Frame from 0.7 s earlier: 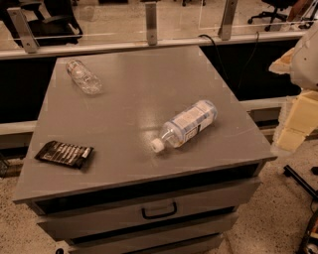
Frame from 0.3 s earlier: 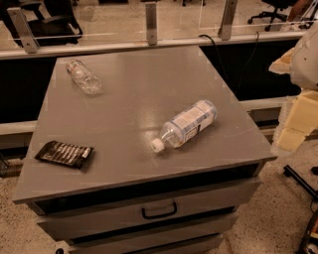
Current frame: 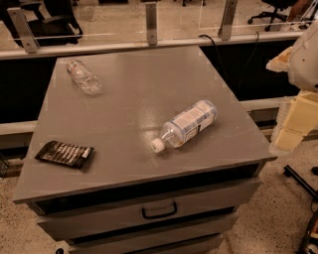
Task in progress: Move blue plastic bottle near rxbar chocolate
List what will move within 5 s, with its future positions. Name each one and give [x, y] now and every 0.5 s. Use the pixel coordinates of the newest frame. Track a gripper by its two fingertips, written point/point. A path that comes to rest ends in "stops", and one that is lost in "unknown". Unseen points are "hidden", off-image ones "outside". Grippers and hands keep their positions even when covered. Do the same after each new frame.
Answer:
blue-labelled plastic bottle: [187, 125] [187, 125] [187, 125] [187, 125] [186, 125] [186, 126] [185, 126] [181, 123] [162, 112] [135, 104] [119, 105]
robot gripper with yellow fingers: [267, 67]/[279, 151] [243, 58]/[261, 141] [212, 59]/[239, 136] [187, 75]/[221, 143] [176, 93]/[207, 145] [173, 111]/[195, 145] [172, 117]/[189, 144] [170, 113]/[185, 140] [153, 103]/[167, 131] [128, 96]/[140, 124] [114, 96]/[125, 125]

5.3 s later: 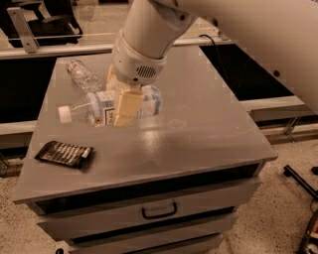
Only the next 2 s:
blue-labelled plastic bottle: [113, 107] [103, 109] [91, 118] [89, 121] [87, 124]
robot gripper with yellow fingers: [109, 98]/[120, 126] [100, 101]/[109, 128] [91, 108]/[95, 134] [87, 112]/[90, 139] [83, 117]/[84, 143]

